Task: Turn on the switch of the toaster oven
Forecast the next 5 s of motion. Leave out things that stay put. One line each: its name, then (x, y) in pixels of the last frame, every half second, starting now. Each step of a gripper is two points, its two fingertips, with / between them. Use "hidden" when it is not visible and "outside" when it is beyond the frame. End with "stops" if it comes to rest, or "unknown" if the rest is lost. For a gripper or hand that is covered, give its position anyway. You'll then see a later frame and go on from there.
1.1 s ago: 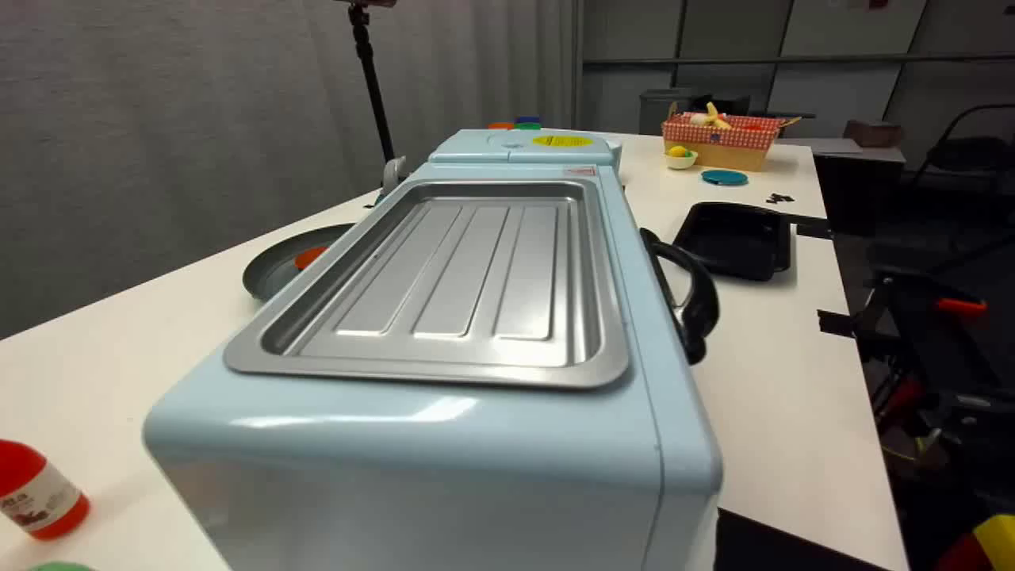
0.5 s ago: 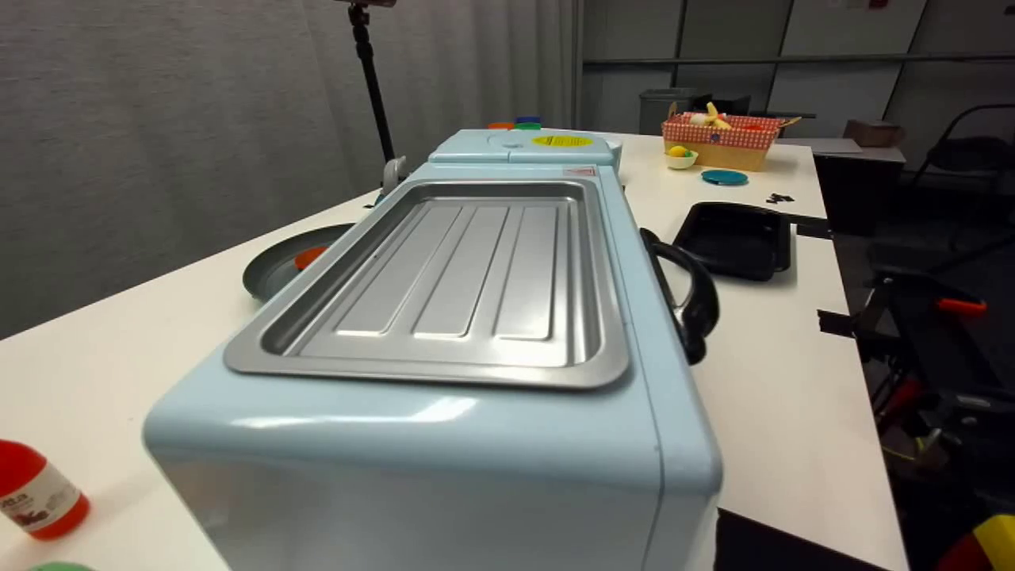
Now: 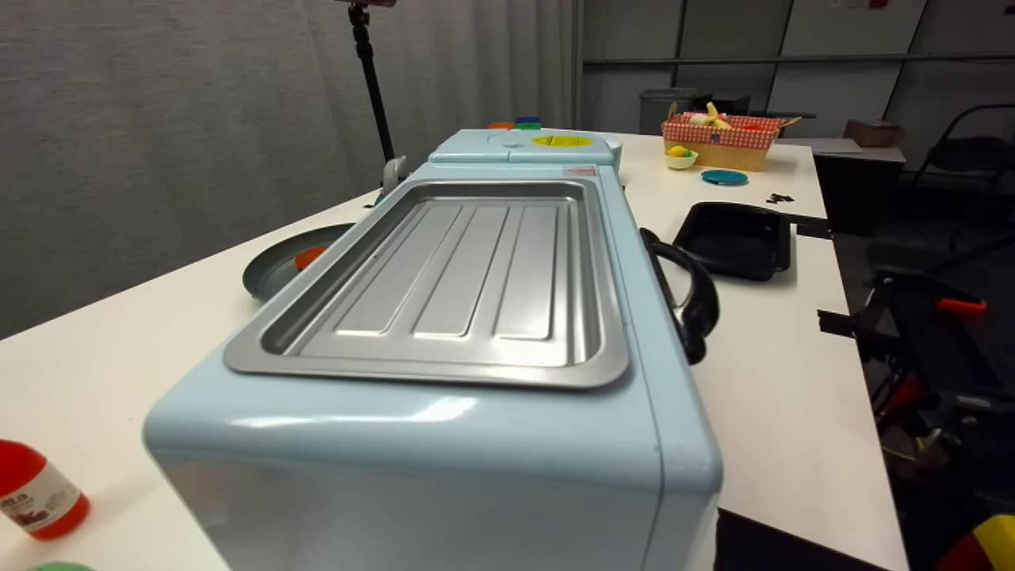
gripper: outside outside (789, 71)/(784, 92) (756, 159)/(750, 179) (730, 216)/(729, 217) (692, 215)/(692, 216) (672, 217)/(672, 217) (651, 215)/(651, 215) (635, 211)/(635, 211) (633, 208)/(633, 208) (625, 196)/(625, 196)

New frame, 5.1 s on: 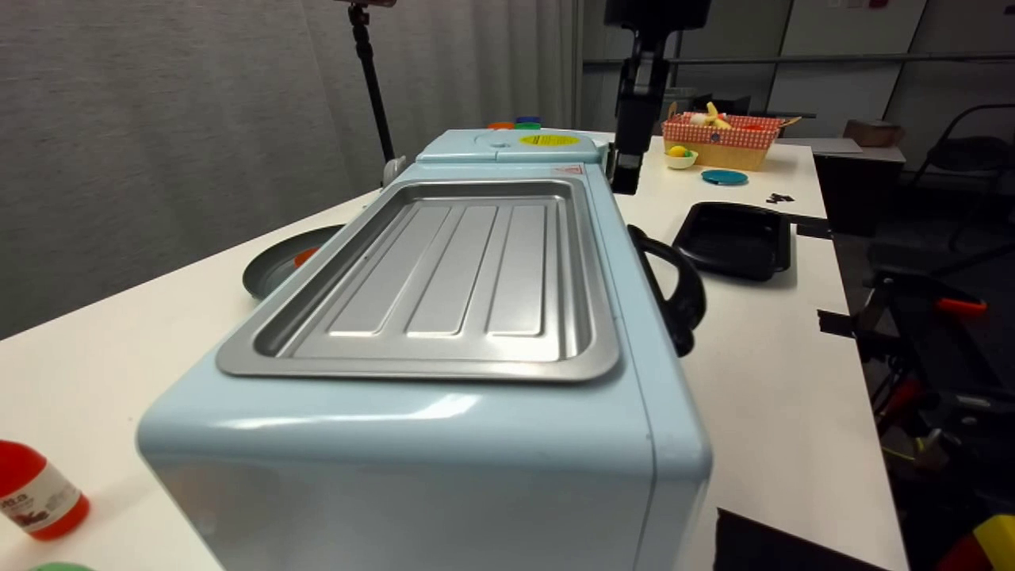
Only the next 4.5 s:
gripper: (623, 193)/(623, 193) (620, 191)/(620, 192) (612, 192)/(612, 192) (608, 187)/(608, 188) (608, 142)/(608, 142) (620, 33)/(620, 33) outside outside outside outside

